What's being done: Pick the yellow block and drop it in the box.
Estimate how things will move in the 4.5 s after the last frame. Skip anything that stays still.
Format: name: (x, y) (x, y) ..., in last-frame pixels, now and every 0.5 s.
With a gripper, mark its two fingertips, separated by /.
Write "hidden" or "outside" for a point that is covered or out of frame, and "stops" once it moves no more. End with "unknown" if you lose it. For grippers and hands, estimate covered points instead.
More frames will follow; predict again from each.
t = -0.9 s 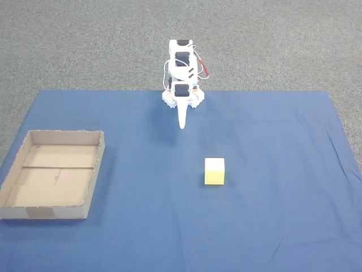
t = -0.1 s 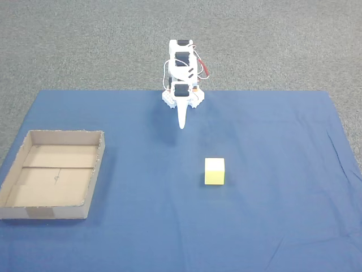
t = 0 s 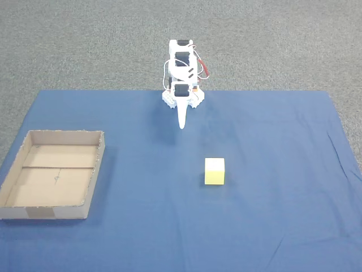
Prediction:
yellow block: (214, 171) (214, 171) (214, 171) (215, 169) (160, 159) (90, 148) (55, 155) (48, 167) stops
white robot gripper: (182, 128)/(182, 126) (192, 105)/(191, 102) (219, 169)/(214, 159) (215, 178)/(213, 165) (155, 168)/(160, 157) (81, 153)/(92, 145) (94, 121)/(106, 116) (158, 111)/(163, 109) (182, 128)/(182, 125) (184, 128)/(184, 126)

